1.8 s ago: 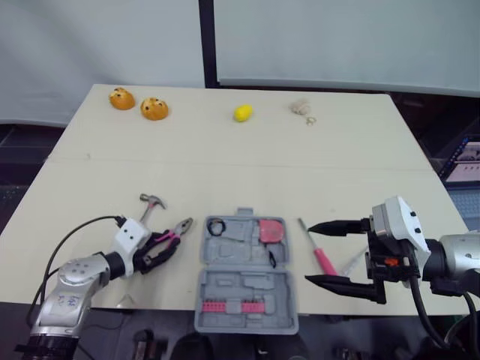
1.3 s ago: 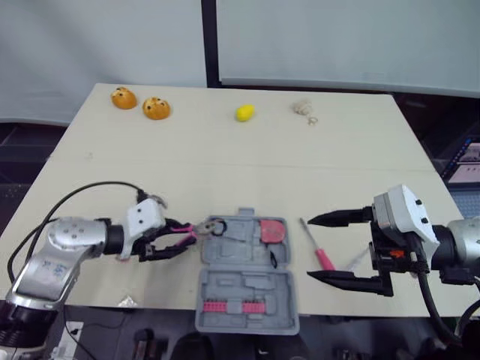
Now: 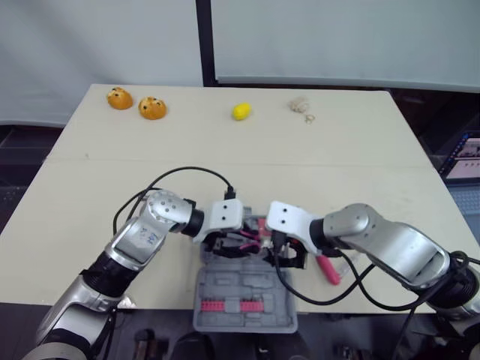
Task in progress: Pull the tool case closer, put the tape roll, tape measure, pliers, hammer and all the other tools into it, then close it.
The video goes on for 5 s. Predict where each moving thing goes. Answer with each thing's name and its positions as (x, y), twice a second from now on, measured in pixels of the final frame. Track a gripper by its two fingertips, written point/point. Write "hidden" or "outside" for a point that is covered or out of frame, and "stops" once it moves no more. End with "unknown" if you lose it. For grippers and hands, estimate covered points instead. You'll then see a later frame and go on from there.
pink and black pliers: (247, 240) (249, 239) (243, 236) (237, 237) (234, 242) (231, 247) (228, 249) (227, 250) (227, 250) (227, 250) (230, 252)
left gripper: (247, 235)/(249, 254) (249, 235)/(251, 254) (221, 228)/(217, 258) (198, 226)/(190, 262) (192, 230)/(184, 266) (187, 234)/(179, 268) (189, 234)/(181, 268) (190, 233)/(183, 266) (191, 229)/(184, 264) (193, 226)/(186, 261) (195, 223)/(188, 258)
right gripper: (266, 232)/(263, 259) (266, 236)/(264, 251) (264, 237)/(263, 244) (258, 238)/(258, 245) (253, 242)/(252, 249) (248, 246)/(247, 253) (245, 247)/(244, 254) (242, 247)/(241, 253) (237, 244)/(236, 249) (231, 242)/(231, 245) (231, 242)/(231, 245)

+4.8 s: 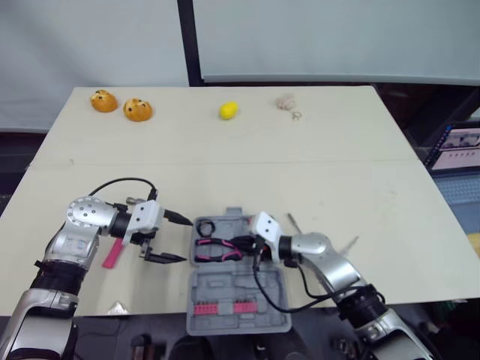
pink and black pliers: (227, 250) (232, 254) (233, 254) (232, 254) (233, 253) (233, 252) (233, 252) (234, 251) (236, 251) (237, 246) (238, 235)
gray tool case: (238, 273) (241, 276) (242, 277) (241, 277) (242, 276) (242, 275) (242, 274) (243, 273) (245, 273) (246, 267) (245, 256)
clear voltage tester pen: (343, 254) (347, 261) (348, 263) (347, 262) (348, 261) (348, 259) (349, 259) (351, 259) stops
left gripper: (193, 224)/(187, 259) (197, 223)/(190, 257) (192, 223)/(189, 257) (134, 230)/(143, 260) (55, 245)/(73, 271) (142, 251)/(144, 285) (184, 261)/(181, 278) (194, 267)/(193, 270) (203, 267)/(202, 269) (208, 259)/(206, 262) (209, 247)/(208, 249)
right gripper: (228, 240)/(228, 243) (234, 244)/(234, 247) (257, 239)/(255, 246) (345, 237)/(336, 256) (439, 252)/(421, 284) (352, 251)/(343, 286) (307, 259)/(304, 276) (294, 266)/(293, 269) (285, 267)/(284, 269) (282, 260)/(281, 263) (281, 250)/(280, 253)

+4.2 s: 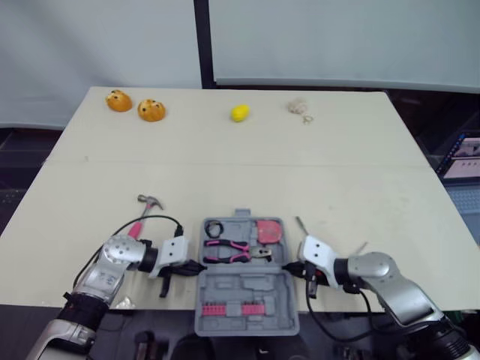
pink and black pliers: (236, 252) (237, 242) (238, 231) (238, 222) (236, 222) stops
gray tool case: (246, 274) (245, 263) (245, 252) (245, 243) (243, 242) stops
left gripper: (207, 267)/(205, 269) (208, 254)/(207, 257) (210, 242)/(208, 244) (211, 232)/(209, 234) (206, 233)/(205, 236) (168, 234)/(171, 247) (116, 230)/(127, 256) (102, 228)/(118, 250) (105, 225)/(122, 247) (180, 222)/(179, 259) (231, 221)/(219, 266)
right gripper: (282, 266)/(281, 268) (281, 256)/(281, 259) (280, 246)/(280, 249) (280, 238)/(280, 240) (281, 235)/(281, 238) (319, 234)/(312, 248) (384, 235)/(365, 263) (413, 231)/(390, 257) (428, 230)/(402, 253) (392, 243)/(359, 253) (366, 245)/(332, 251)

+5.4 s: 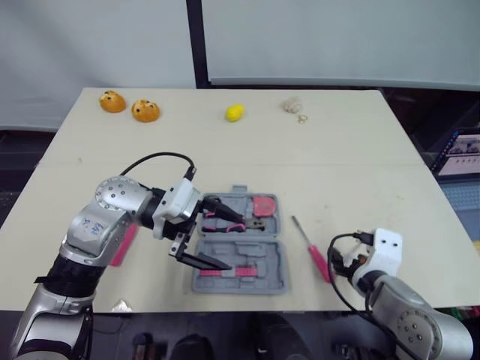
clear voltage tester pen: (348, 259) (349, 258) (350, 257) (351, 257) (352, 257) (355, 257) (354, 257) (358, 262) (359, 269) (360, 264) (357, 263)
left gripper: (244, 221)/(233, 268) (248, 220)/(235, 268) (250, 220)/(237, 267) (246, 220)/(234, 264) (242, 220)/(231, 262) (221, 214)/(215, 257) (222, 214)/(215, 256) (221, 214)/(215, 255) (214, 220)/(210, 263) (213, 220)/(210, 263) (215, 217)/(211, 261)
right gripper: (357, 233)/(331, 248) (353, 248)/(340, 259) (351, 258)/(348, 267) (356, 249)/(351, 269) (362, 240)/(355, 270) (347, 239)/(365, 263) (342, 253)/(360, 266) (349, 261)/(355, 267) (354, 262)/(351, 268) (354, 250)/(353, 255) (352, 247)/(349, 254)

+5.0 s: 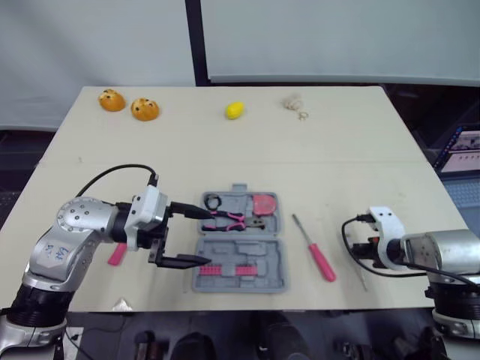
pink and black pliers: (233, 221) (232, 221) (230, 222) (230, 222) (230, 222) (230, 222) (229, 223) (229, 223) (227, 222) stops
clear voltage tester pen: (357, 263) (356, 262) (353, 262) (353, 262) (353, 262) (349, 257) (334, 230) (253, 238) (243, 240) (233, 243) (223, 245)
left gripper: (215, 217)/(211, 261) (217, 217)/(214, 261) (217, 218)/(211, 262) (216, 217)/(211, 261) (216, 216)/(210, 259) (213, 217)/(207, 261) (201, 225)/(194, 268) (175, 236)/(166, 274) stops
right gripper: (352, 247)/(349, 254) (353, 248)/(341, 252) (383, 261)/(349, 265) (368, 263)/(337, 267) (363, 259)/(336, 262) (354, 256)/(339, 258) (341, 232)/(334, 237) (263, 238)/(260, 243) (251, 239)/(248, 245) (238, 240)/(236, 246) (226, 241)/(223, 247)

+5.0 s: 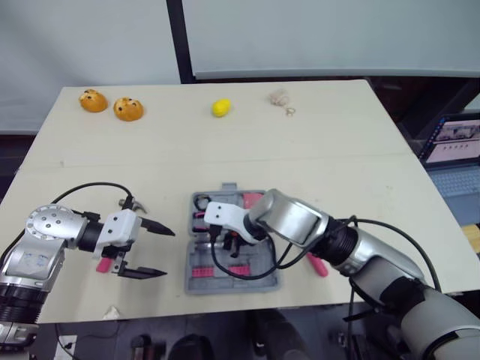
pink and black pliers: (223, 220) (223, 218) (223, 218) (224, 218) (224, 218) (225, 218) (227, 220) (230, 220) (233, 220) stops
gray tool case: (232, 241) (231, 237) (231, 237) (231, 237) (231, 237) (232, 238) (233, 239) (237, 240) (240, 240) stops
clear voltage tester pen: (223, 245) (222, 242) (222, 242) (222, 242) (223, 242) (223, 242) (225, 243) (228, 243) (232, 243) stops
left gripper: (176, 235)/(168, 273) (179, 235)/(171, 274) (181, 231)/(174, 269) (181, 228)/(174, 267) (181, 227)/(174, 265) (180, 225)/(173, 263) (181, 223)/(176, 260) (122, 232)/(134, 258) (53, 245)/(80, 256) (66, 236)/(93, 244) (120, 213)/(142, 222)
right gripper: (226, 241)/(223, 247) (221, 237)/(219, 241) (223, 240)/(221, 243) (224, 241)/(223, 244) (225, 240)/(224, 243) (227, 239)/(226, 242) (228, 237)/(227, 240) (323, 236)/(310, 251) (423, 245)/(398, 266) (396, 236)/(375, 263) (310, 211)/(299, 251)

